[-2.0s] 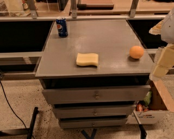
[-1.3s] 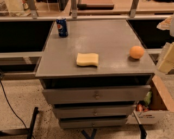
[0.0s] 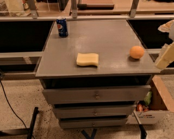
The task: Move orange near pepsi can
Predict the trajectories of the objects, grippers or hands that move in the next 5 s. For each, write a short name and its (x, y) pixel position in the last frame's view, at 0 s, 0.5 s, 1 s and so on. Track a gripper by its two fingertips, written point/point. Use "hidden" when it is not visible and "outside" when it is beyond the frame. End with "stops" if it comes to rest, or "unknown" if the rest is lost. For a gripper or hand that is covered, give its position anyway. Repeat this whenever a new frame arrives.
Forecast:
robot gripper: (157, 70)/(158, 29) (152, 67)/(155, 29) (148, 64)/(152, 30) (145, 64)/(148, 32) (141, 65)/(145, 35) (139, 65)/(142, 38) (135, 64)/(139, 42) (135, 63)/(137, 44) (134, 60)/(136, 47) (134, 59)/(135, 47) (134, 58)/(135, 47)

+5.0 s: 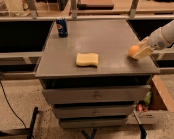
orange: (135, 52) (133, 51) (130, 51) (124, 43) (118, 37) (108, 36) (99, 37) (95, 36) (90, 34) (86, 35) (83, 34)
robot gripper: (134, 58)/(135, 47) (131, 57)/(132, 46) (129, 56)/(130, 45) (123, 49)/(124, 38) (117, 43)/(118, 31) (108, 42)/(108, 30) (99, 43)/(99, 31) (95, 42)/(94, 30) (90, 41)/(90, 29) (86, 41)/(85, 29) (83, 40)/(83, 29)

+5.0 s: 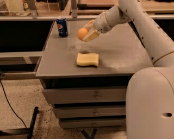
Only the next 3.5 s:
orange: (83, 34) (81, 33) (80, 31) (78, 33) (77, 34) (75, 35) (73, 35) (72, 35)
robot gripper: (83, 40)/(83, 29) (81, 39)/(81, 27) (79, 38)/(80, 26) (77, 39)/(78, 28) (76, 39)/(77, 29) (74, 40)/(75, 30) (72, 40)/(74, 30) (71, 41)/(73, 30)

